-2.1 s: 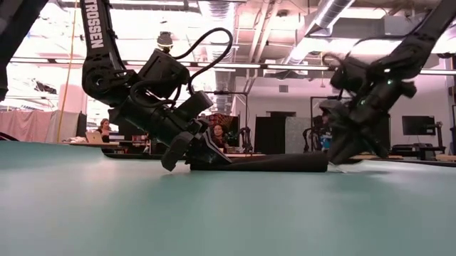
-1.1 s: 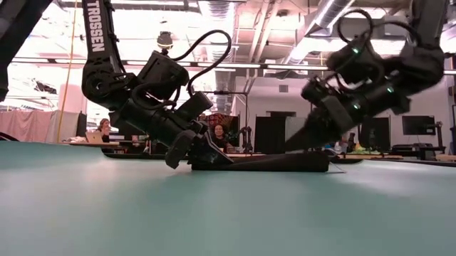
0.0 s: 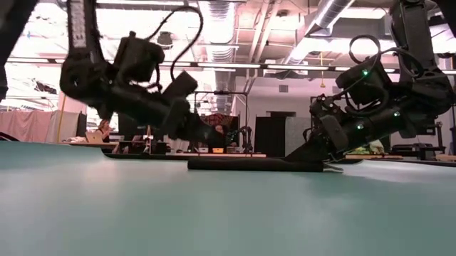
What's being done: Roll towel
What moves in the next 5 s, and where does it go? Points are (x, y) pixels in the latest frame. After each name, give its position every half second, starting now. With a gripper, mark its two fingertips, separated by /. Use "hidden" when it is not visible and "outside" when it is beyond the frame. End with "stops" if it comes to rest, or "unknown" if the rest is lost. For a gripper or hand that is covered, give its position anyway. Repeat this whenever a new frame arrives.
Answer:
robot's left gripper: (223, 137)/(223, 137) (218, 165)/(218, 165) (221, 154)/(221, 154) (226, 110)/(226, 110) (201, 62)/(201, 62) (163, 68)/(163, 68) (156, 75)/(156, 75) (150, 49)/(150, 49) (128, 46)/(128, 46) (125, 81)/(125, 81) (124, 78)/(124, 78)
robot's right gripper: (293, 178)/(294, 178) (294, 179)/(294, 180) (287, 166)/(288, 166) (283, 136)/(284, 137) (304, 64)/(304, 67) (348, 53)/(347, 57) (350, 72)/(349, 75) (349, 74)/(349, 77) (349, 74)/(349, 78) (348, 77)/(348, 80) (347, 79)/(348, 82)

